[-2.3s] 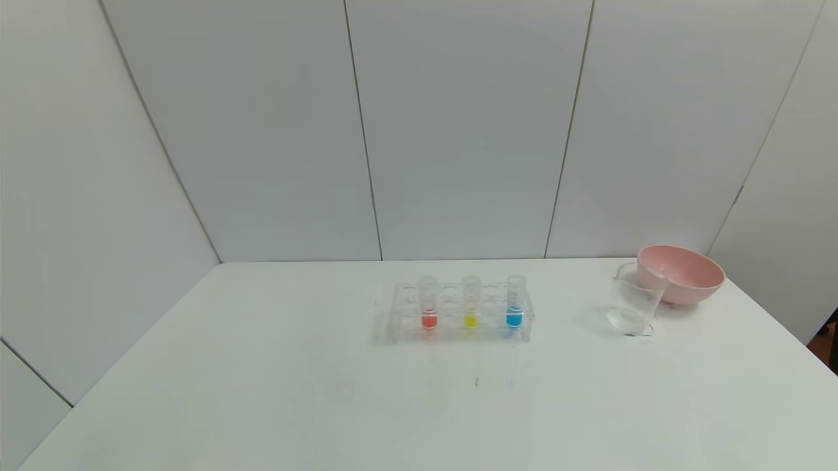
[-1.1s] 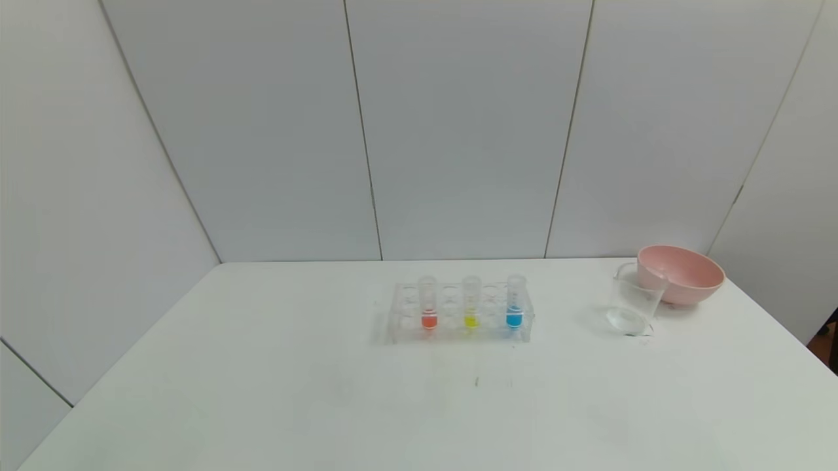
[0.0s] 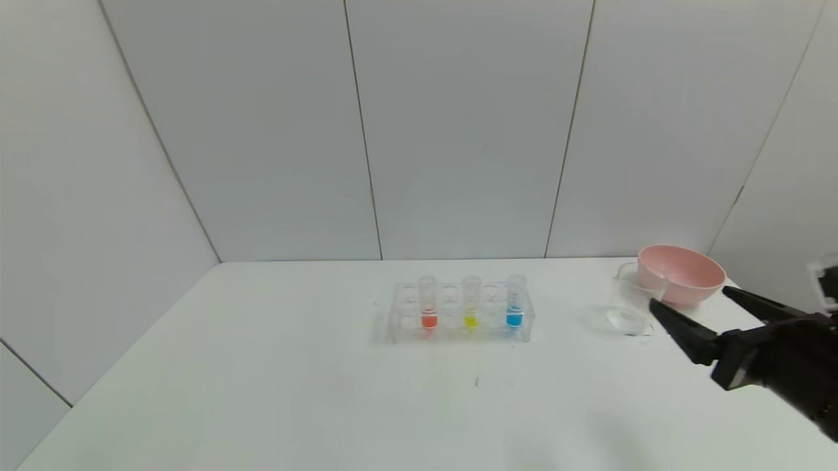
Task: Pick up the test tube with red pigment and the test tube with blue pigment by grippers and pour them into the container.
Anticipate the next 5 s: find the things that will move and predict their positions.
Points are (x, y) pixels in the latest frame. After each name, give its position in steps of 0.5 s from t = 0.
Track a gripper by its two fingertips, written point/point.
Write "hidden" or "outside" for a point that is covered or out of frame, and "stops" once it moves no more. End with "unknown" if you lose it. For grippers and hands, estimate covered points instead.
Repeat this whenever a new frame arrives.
robot's right gripper: (675, 301)/(746, 289) (524, 322)/(593, 308) (450, 352)/(518, 333) (422, 345)/(487, 328) (410, 314)/(467, 302) (406, 294)/(459, 283) (402, 291)/(453, 280) (416, 288)/(449, 281) (428, 284)/(442, 281) (428, 263)/(443, 260) (426, 235)/(442, 232)

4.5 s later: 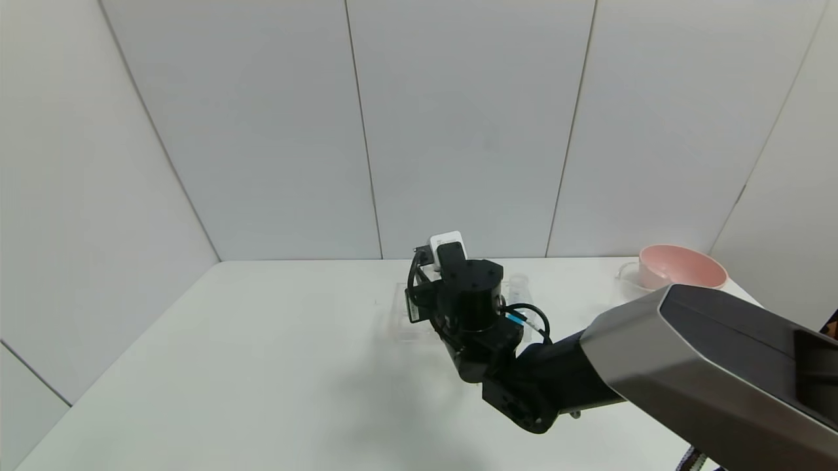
robot's right gripper: (428, 265)/(443, 262) (425, 236)/(442, 233) (428, 248)/(444, 243) (518, 276)/(533, 268) (651, 261)/(663, 255) (728, 245)/(739, 237) (709, 235)/(719, 227) (692, 253)/(699, 244) (691, 254)/(696, 242) (689, 260)/(692, 247) (694, 271)/(695, 257)

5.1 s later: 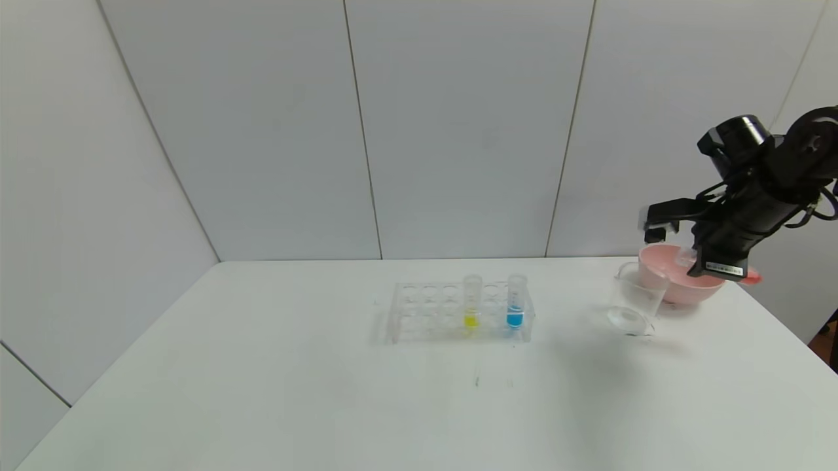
test tube with red pigment: (719, 267) (721, 265) (723, 257) (723, 247) (710, 242) (695, 240) (709, 233) (722, 227) (725, 224) (710, 228) (698, 238)
robot's right gripper: (694, 272)/(694, 257) (698, 273)/(697, 258) (698, 263)/(696, 248) (699, 258)/(695, 243) (683, 248)/(680, 233) (659, 238)/(664, 225) (649, 196)/(659, 190) (692, 183)/(705, 181) (728, 208)/(742, 208) (712, 202)/(725, 202) (689, 219)/(709, 219)

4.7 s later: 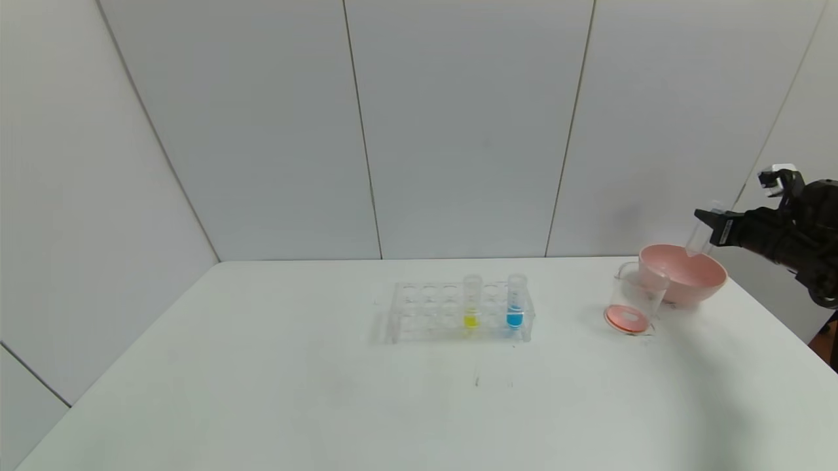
test tube with red pigment: (703, 230) (693, 245) (684, 260) (679, 270) (674, 279) stops
robot's right gripper: (700, 212)/(713, 212) (683, 218)/(712, 217) (673, 234)/(716, 234) (659, 271)/(719, 271) (607, 306)/(675, 309) (516, 328)/(586, 325) (504, 323)/(569, 319) (497, 292)/(555, 287) (495, 280)/(550, 276) (503, 279)/(541, 276) (514, 278)/(529, 277)

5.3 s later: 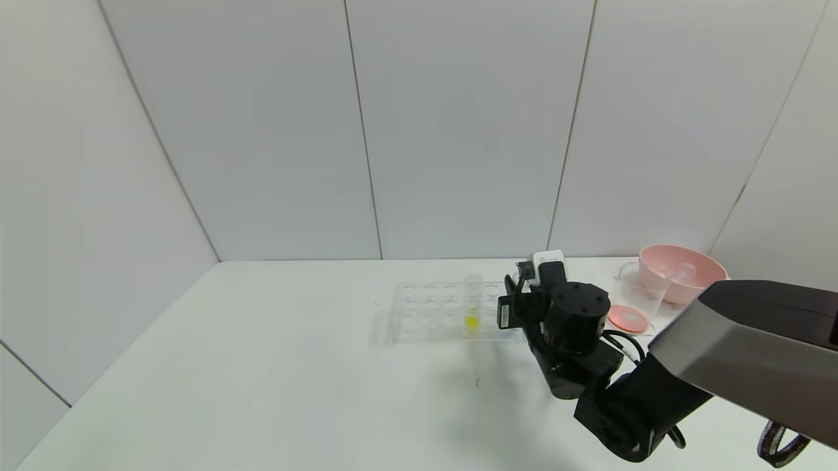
test tube with blue pigment: (516, 304) hidden hidden hidden hidden (756, 276) (742, 263) (717, 256) stops
robot's right gripper: (515, 276)/(529, 274) (518, 254)/(534, 252) (520, 246)/(537, 244) (546, 265)/(562, 260) (659, 282)/(672, 277) (741, 248)/(754, 243) (709, 240)/(719, 231) (690, 242)/(697, 232) (682, 248)/(687, 237) (683, 254)/(687, 242) (680, 262)/(682, 248)

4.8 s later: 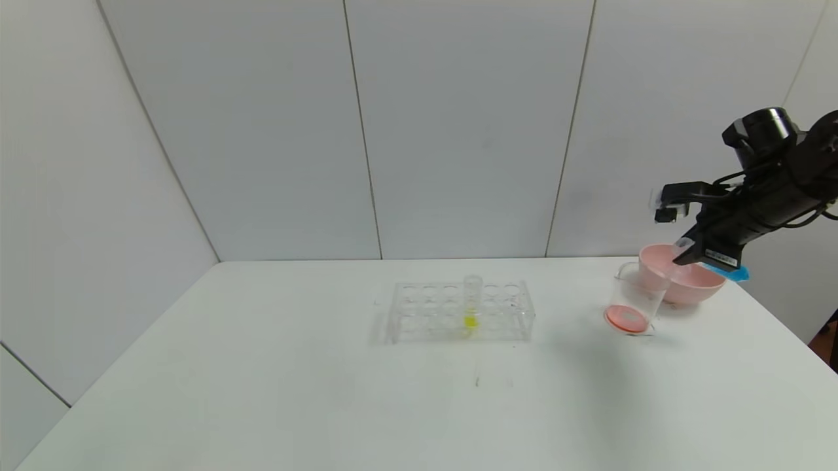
test tube with blue pigment: (712, 262) (719, 258) (715, 262) (718, 260) (727, 256) (729, 257) (721, 258) (693, 247) (669, 218) (662, 198) (678, 232)
robot's right gripper: (678, 260)/(681, 246) (683, 261)/(684, 246) (682, 265)/(682, 251) (683, 268)/(682, 253) (689, 266)/(685, 251) (695, 275)/(689, 260) (692, 273)/(686, 258) (649, 249)/(651, 235) (646, 203)/(655, 195) (651, 170)/(664, 168) (670, 203)/(684, 202)

